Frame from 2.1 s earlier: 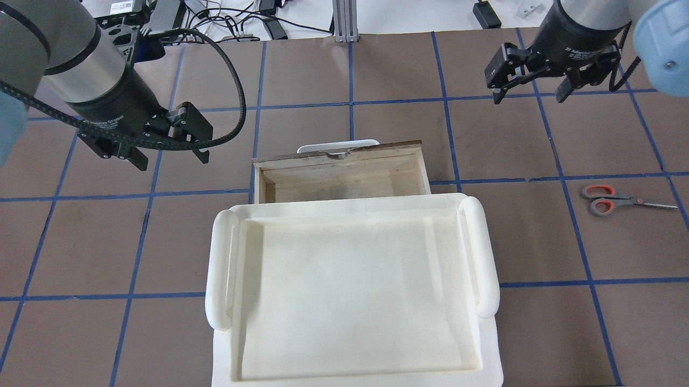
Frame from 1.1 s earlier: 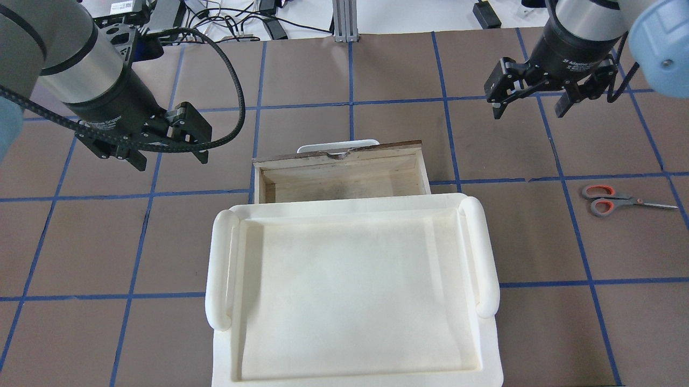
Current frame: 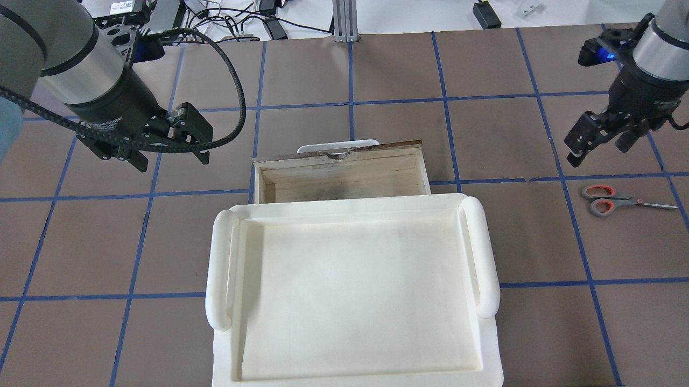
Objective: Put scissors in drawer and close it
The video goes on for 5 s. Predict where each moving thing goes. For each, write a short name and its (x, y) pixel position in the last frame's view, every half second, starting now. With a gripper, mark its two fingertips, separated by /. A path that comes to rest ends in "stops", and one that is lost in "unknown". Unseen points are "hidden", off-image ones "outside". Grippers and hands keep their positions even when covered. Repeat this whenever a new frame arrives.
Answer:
scissors with orange and grey handles: (624, 201) (624, 201) (624, 201) (624, 201) (624, 201) (624, 201) (628, 192) (634, 174) (641, 156) (613, 134) (545, 117)
robot's right gripper: (576, 159)/(623, 145) (640, 193)/(669, 168) (657, 219)/(665, 187) (641, 226)/(641, 191) (637, 214)/(635, 182) (634, 213)/(632, 183) (633, 206)/(632, 192) (643, 198)/(642, 184) (659, 170)/(657, 156) (629, 133)/(626, 119) (547, 122)/(546, 107)

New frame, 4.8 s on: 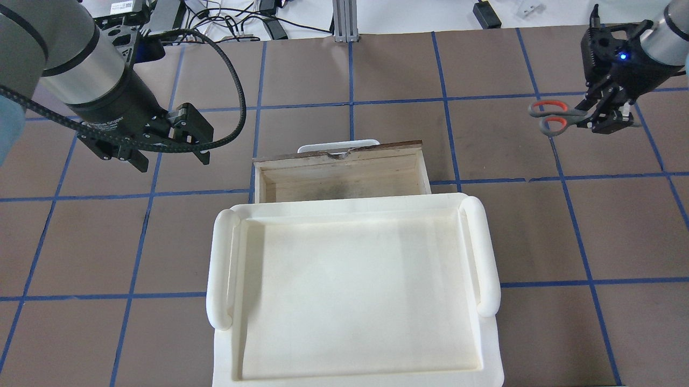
scissors with orange and grey handles: (579, 118) (502, 116) (440, 119) (403, 141) (365, 163) (338, 178) (331, 179) (329, 184) (329, 190) stops
robot's left gripper: (149, 168)/(206, 160) (150, 167)/(207, 159) (148, 166)/(205, 159) (148, 166)/(205, 159) (148, 164)/(205, 156) (150, 160)/(208, 152) (158, 160)/(215, 150) (163, 160)/(218, 151) (165, 159)/(219, 149) (170, 156)/(222, 147) (169, 153)/(222, 143)
robot's right gripper: (584, 124)/(582, 109) (497, 124)/(497, 109) (440, 128)/(443, 113) (386, 151)/(389, 136) (356, 176)/(359, 161) (346, 188)/(349, 173) (338, 187)/(341, 172) (334, 191)/(337, 176) (335, 193)/(337, 178) (342, 198)/(347, 162) (367, 166)/(377, 122)

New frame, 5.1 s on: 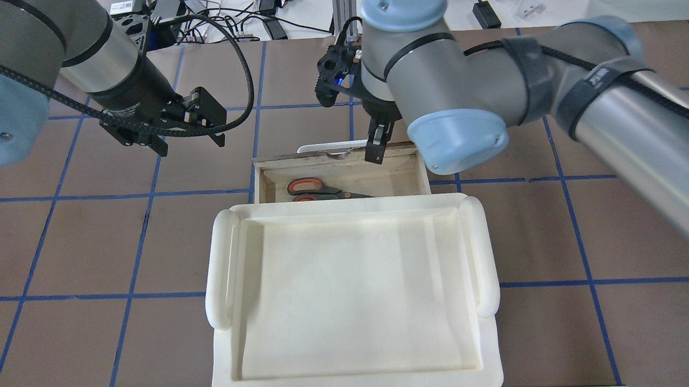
robot's left gripper: (169, 152)/(222, 143) (160, 149)/(215, 140) (163, 149)/(216, 139) (171, 124)/(223, 115) (211, 87)/(257, 82) (262, 97)/(303, 94) (291, 121)/(330, 118) (293, 137)/(332, 134) (290, 144)/(330, 141) (288, 152)/(328, 149) (288, 160)/(329, 156)
robot's right gripper: (377, 156)/(389, 111) (486, 95)/(516, 47) (527, 103)/(582, 71) (520, 97)/(588, 92) (513, 97)/(580, 98) (501, 69)/(563, 70) (499, 85)/(560, 87) (497, 91)/(558, 93) (501, 96)/(563, 97) stops

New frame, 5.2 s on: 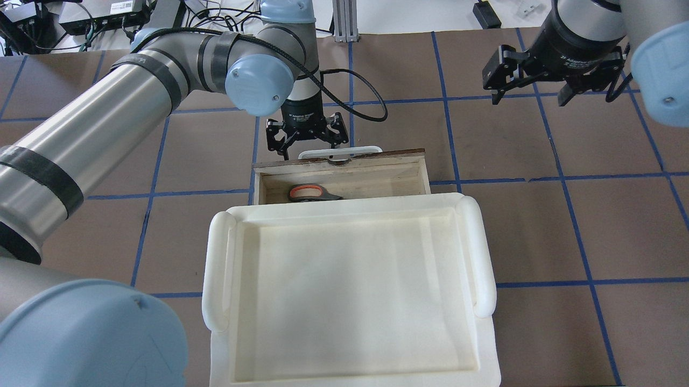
wooden drawer with white handle: (342, 187) (343, 196) (344, 204) (344, 211) (344, 211) (344, 211) (344, 214) (344, 222) (345, 231) hidden hidden
robot's left gripper: (288, 162)/(329, 158) (285, 171)/(327, 167) (286, 185)/(328, 180) (283, 193)/(325, 188) (274, 175)/(316, 168) (276, 174)/(319, 166) (280, 187)/(323, 179) (275, 198)/(319, 190) (273, 205)/(317, 197) (270, 213)/(315, 206) (270, 217)/(315, 209)

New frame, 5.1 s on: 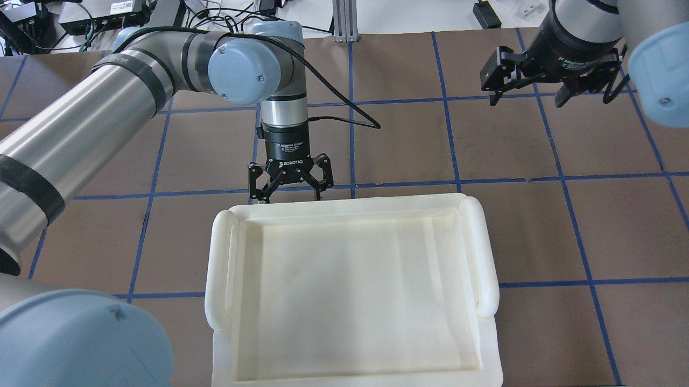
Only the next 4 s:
robot's left gripper: (270, 217)/(315, 210) (269, 220)/(314, 213) (268, 220)/(313, 213) (269, 199)/(313, 190) (263, 157)/(305, 144) (241, 116)/(284, 104) (193, 82)/(241, 76) (141, 70)/(196, 68) (136, 95)/(190, 89)

